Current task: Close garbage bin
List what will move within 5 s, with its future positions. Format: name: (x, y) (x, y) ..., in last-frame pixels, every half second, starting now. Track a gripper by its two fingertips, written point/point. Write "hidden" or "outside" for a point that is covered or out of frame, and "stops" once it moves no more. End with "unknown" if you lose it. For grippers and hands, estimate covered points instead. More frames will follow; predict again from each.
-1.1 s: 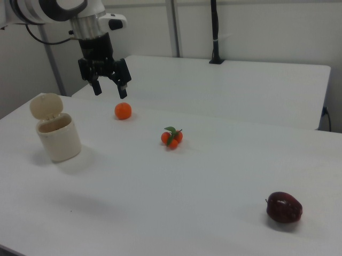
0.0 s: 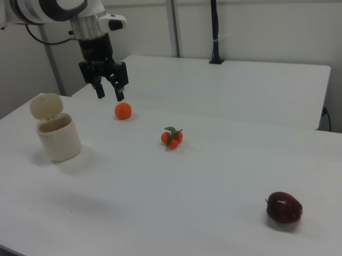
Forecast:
cream garbage bin lid: (46, 106) (46, 106) (46, 106) (46, 106) (46, 106) (46, 106) (46, 106) (48, 110) (50, 115) (52, 119) (54, 122)
gripper: (120, 99)/(102, 97) (112, 101)/(112, 101) (112, 101)/(112, 101) (100, 96)/(100, 96) (72, 86)/(72, 86) (53, 85)/(53, 85) (40, 86)/(40, 86) (42, 93)/(41, 93) (45, 105)/(44, 105) (52, 118)/(51, 118) (56, 125)/(56, 125)

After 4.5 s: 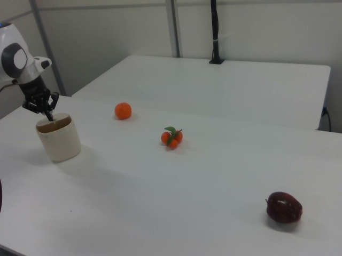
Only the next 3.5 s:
gripper: (52, 118)/(51, 118) (56, 125)/(56, 125) (56, 126)/(56, 126) (56, 126)/(56, 126) (66, 119)/(65, 119) (89, 104)/(89, 104) (105, 104)/(105, 104) (115, 104)/(101, 103)

